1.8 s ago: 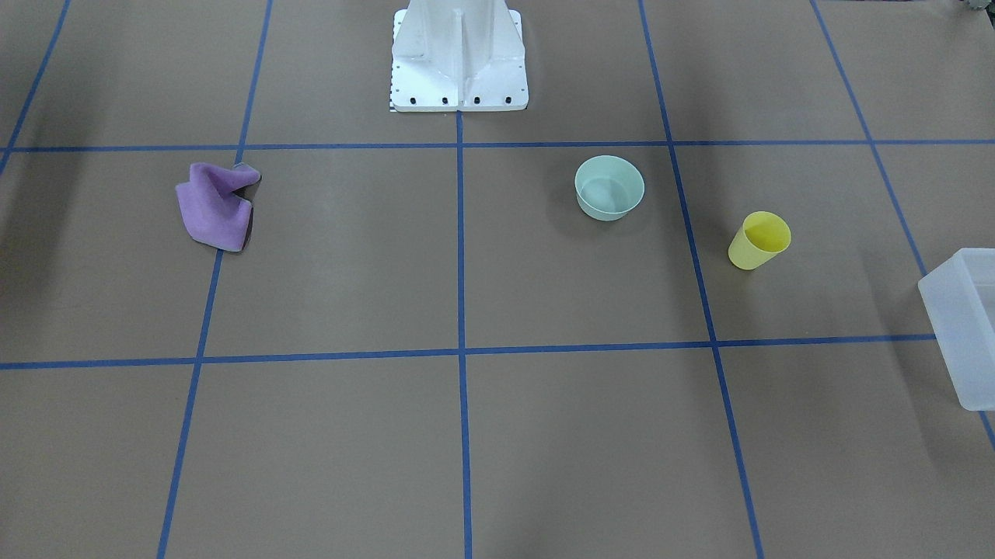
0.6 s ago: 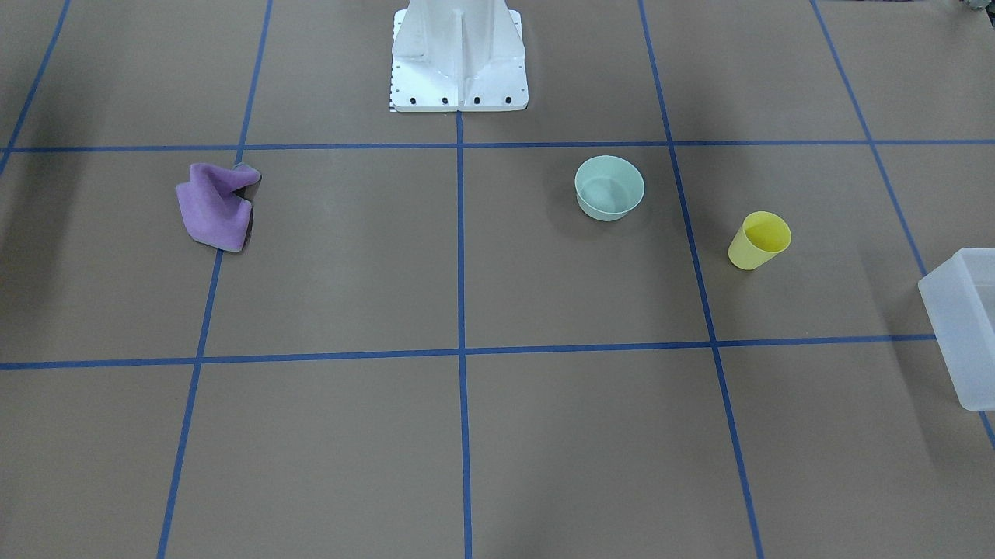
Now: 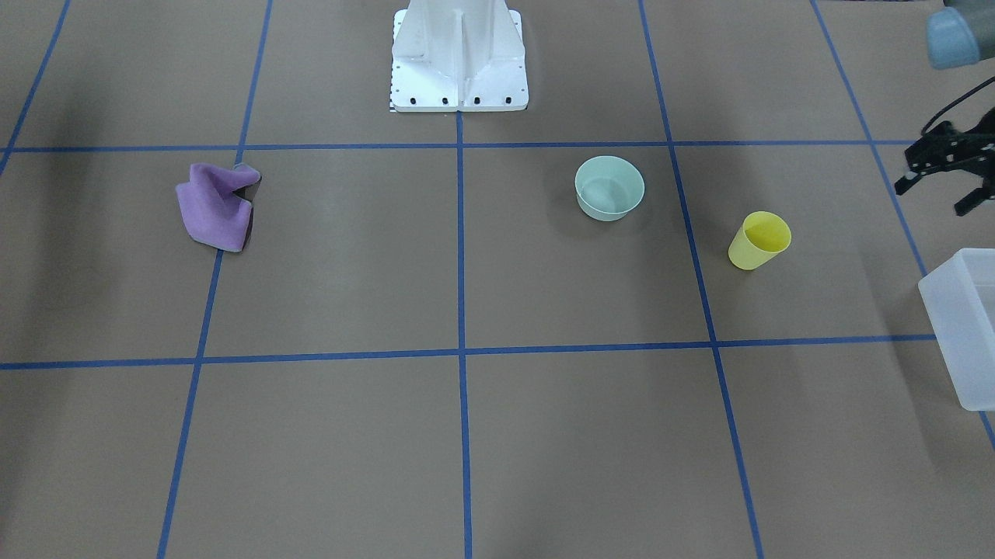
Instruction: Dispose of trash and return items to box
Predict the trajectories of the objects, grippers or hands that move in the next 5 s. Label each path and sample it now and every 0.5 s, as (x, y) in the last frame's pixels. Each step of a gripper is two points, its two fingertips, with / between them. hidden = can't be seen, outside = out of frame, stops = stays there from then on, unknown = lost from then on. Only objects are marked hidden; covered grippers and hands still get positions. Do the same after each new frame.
yellow cup: (759, 241) (759, 241) (759, 241) (753, 237) (788, 233) (854, 230) hidden hidden hidden hidden (992, 317)
robot's left gripper: (950, 213)/(893, 194) (848, 228)/(797, 216) (817, 250)/(778, 242) (782, 252)/(768, 248) (789, 239)/(788, 238) (931, 240)/(929, 240) outside outside outside outside outside

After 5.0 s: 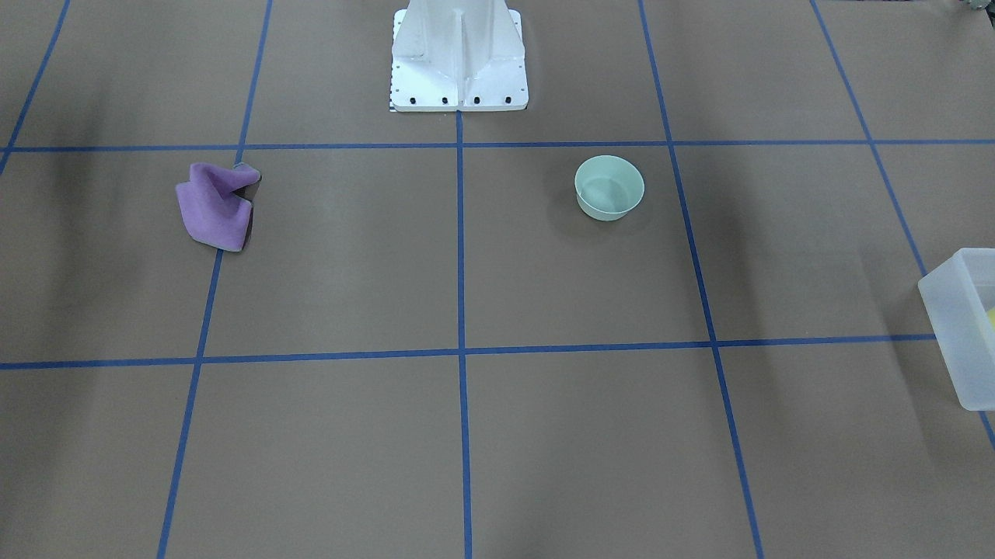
pale green bowl: (609, 188) (609, 188) (609, 188) (609, 188) (609, 188) (609, 188) (609, 188) (613, 192) (625, 202) (636, 211) hidden
robot's left gripper: outside outside/(958, 237) (816, 197)/(759, 193) (684, 186)/(633, 185) (643, 185)/(597, 184) (645, 182)/(600, 181) (649, 191)/(605, 190) (631, 195)/(607, 194) (644, 200)/(644, 200) (691, 212)/(690, 212) (880, 242)/(879, 242)

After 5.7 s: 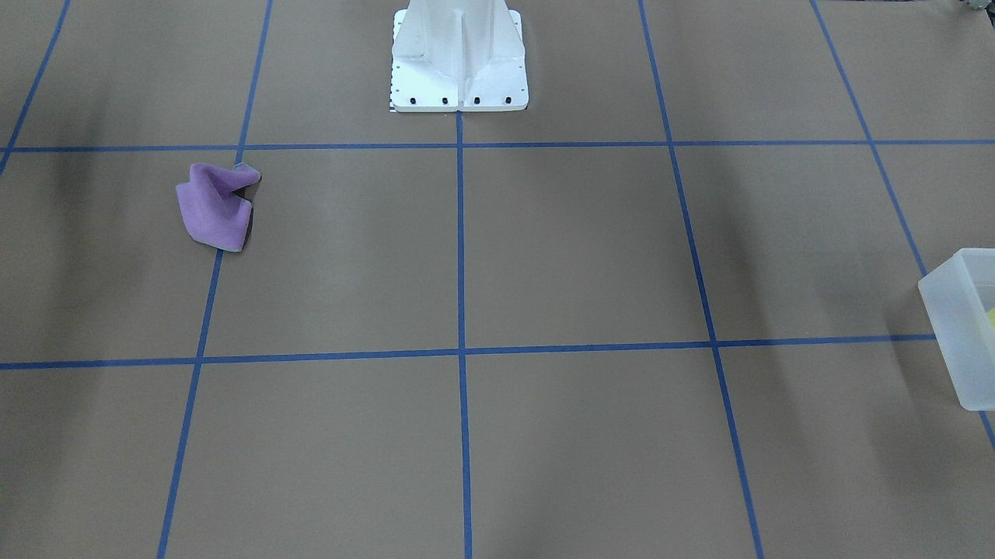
robot's left gripper: outside outside outside outside outside outside outside outside/(991, 194) outside/(993, 172) stops
robot's right gripper: outside outside outside outside outside outside (61, 201)/outside (131, 190)/(69, 191) (212, 190)/(154, 186) (223, 184)/(168, 178) (218, 179)/(188, 176)

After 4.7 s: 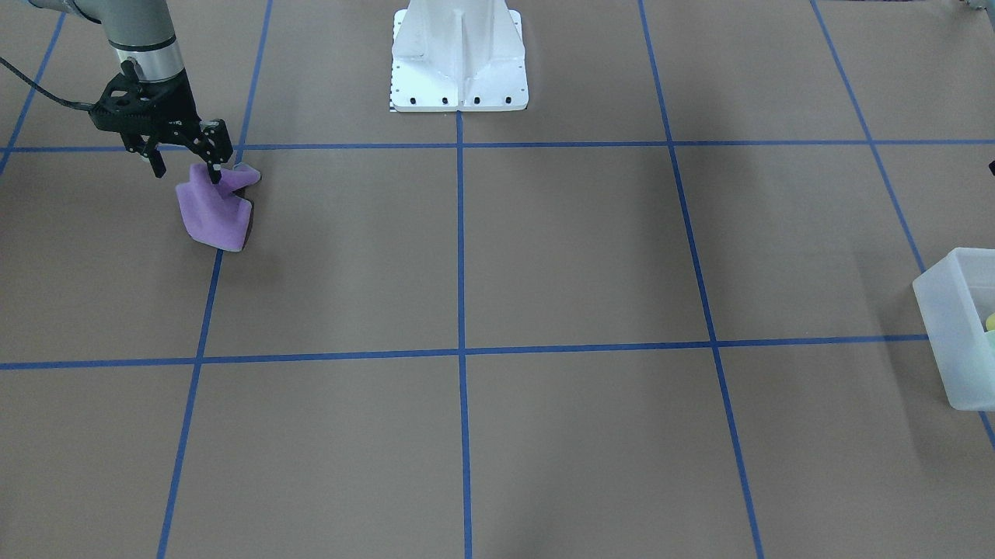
robot's right gripper: (220, 182)/(168, 176) (213, 176)/(201, 175) (194, 159)/(192, 159) (81, 144)/(78, 144) outside outside outside outside outside outside outside

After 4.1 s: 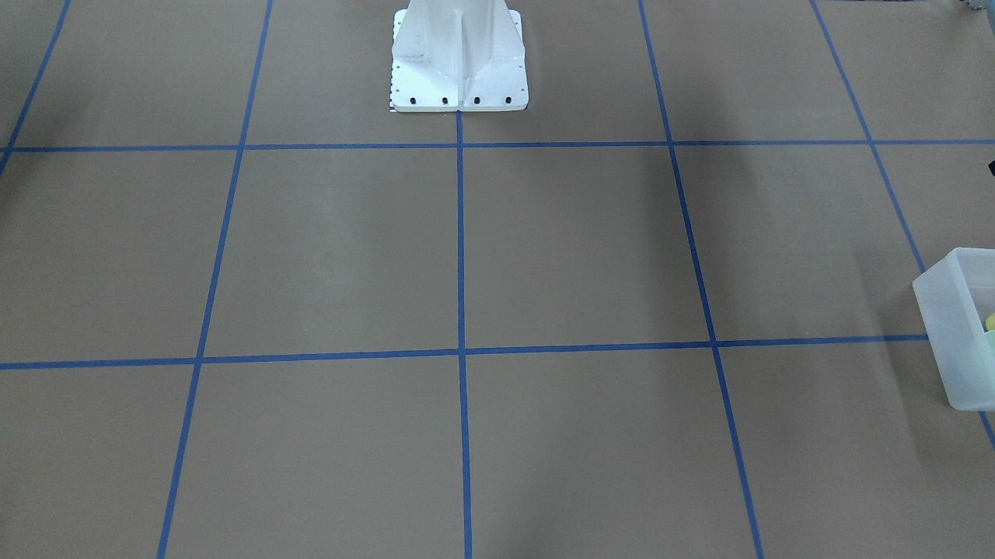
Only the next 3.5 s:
robot's left gripper: outside/(993, 173) outside/(993, 172) outside outside stops

